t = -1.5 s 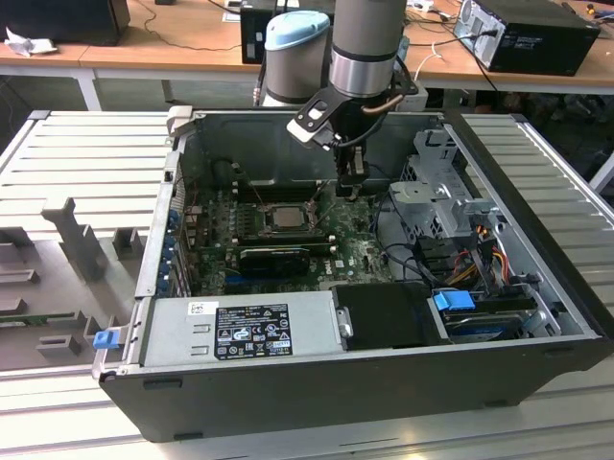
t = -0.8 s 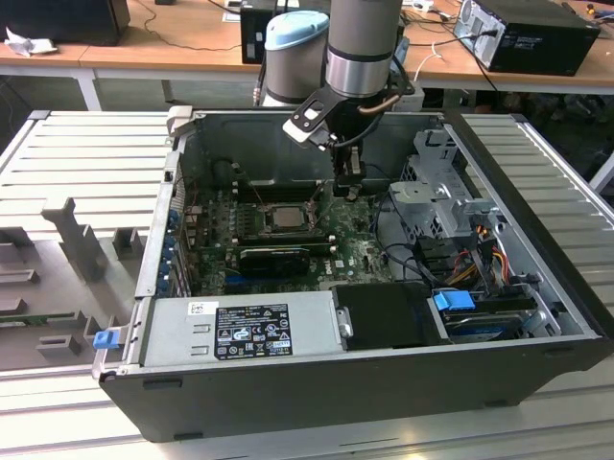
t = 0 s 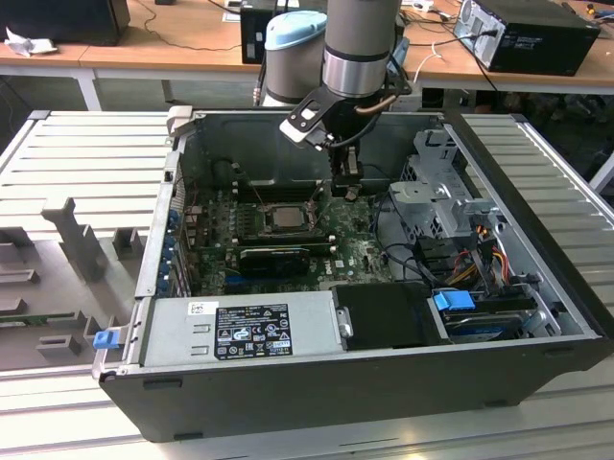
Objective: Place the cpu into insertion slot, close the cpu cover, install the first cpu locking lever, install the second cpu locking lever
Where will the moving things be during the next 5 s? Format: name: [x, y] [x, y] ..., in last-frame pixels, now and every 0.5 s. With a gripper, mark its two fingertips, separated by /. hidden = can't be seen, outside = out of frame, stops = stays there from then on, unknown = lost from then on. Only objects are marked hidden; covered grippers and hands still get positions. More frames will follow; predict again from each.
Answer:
hooked metal CPU locking lever: [321, 211] [320, 210] [318, 209] [317, 207] [309, 204] [304, 206] [299, 209] [296, 214] [293, 219] [289, 224] [289, 225]
gripper: [340, 206]/[340, 206] [339, 206]/[339, 206] [336, 207]/[336, 206] [332, 207]/[332, 207] [321, 207]/[321, 207] [312, 209]/[311, 209] [304, 214]/[304, 214] [296, 215]/[295, 215] [292, 215]/[292, 215] stops

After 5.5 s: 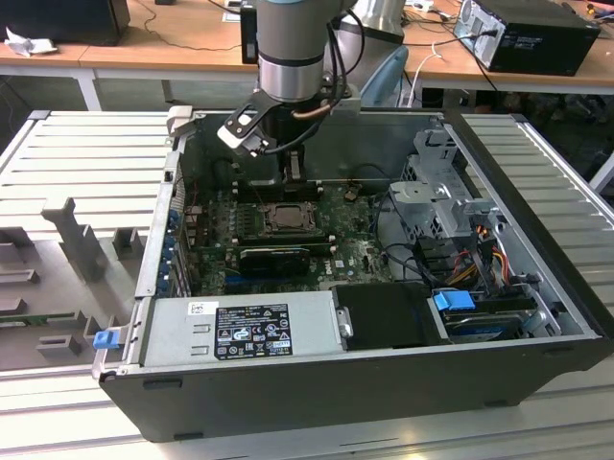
gripper: [289, 211]/[289, 211] [290, 206]/[290, 206] [290, 200]/[290, 200] [290, 193]/[290, 192] stops

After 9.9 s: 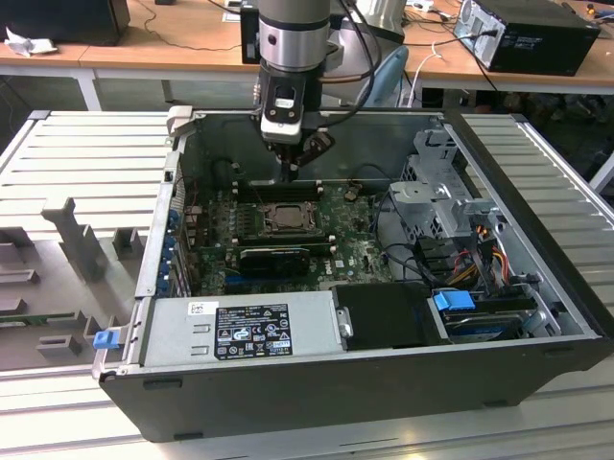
gripper: [289, 192]/[289, 191] [289, 192]/[288, 191] [289, 192]/[288, 191] [289, 191]/[288, 191] [288, 191]/[288, 191] [287, 192]/[287, 192] [287, 192]/[287, 192] [270, 193]/[270, 193] [255, 194]/[254, 194] [242, 197]/[242, 197] [237, 199]/[236, 199]

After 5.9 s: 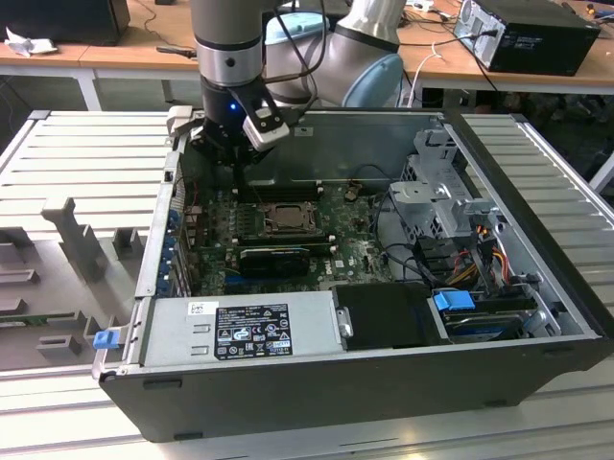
thin metal CPU locking lever: [252, 188] [254, 187] [256, 186] [258, 186] [261, 186] [263, 185] [266, 185] [274, 189] [284, 195] stops
gripper: [236, 195]/[236, 195] [240, 194]/[240, 194] [242, 194]/[242, 194] [244, 194]/[243, 194] [247, 194]/[246, 194] [249, 194]/[249, 194] [255, 194]/[255, 194] [261, 194]/[261, 195] [272, 194]/[272, 194] [276, 194]/[276, 194] [283, 197]/[282, 197]

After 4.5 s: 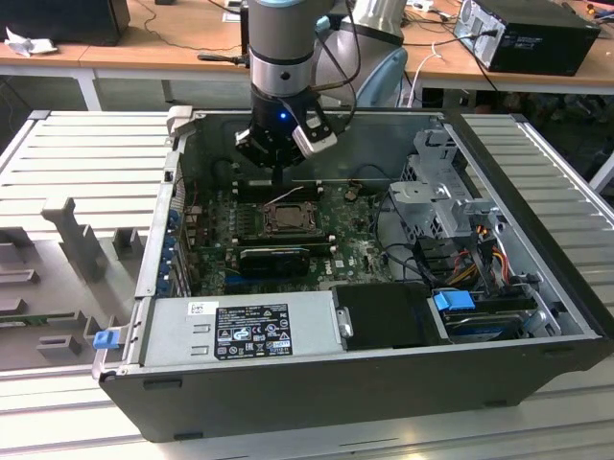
gripper: [276, 194]/[276, 194] [283, 197]/[282, 197] [285, 197]/[284, 197] [287, 198]/[287, 198] [293, 199]/[292, 199] [293, 202]/[292, 202] [295, 204]/[294, 204] stops

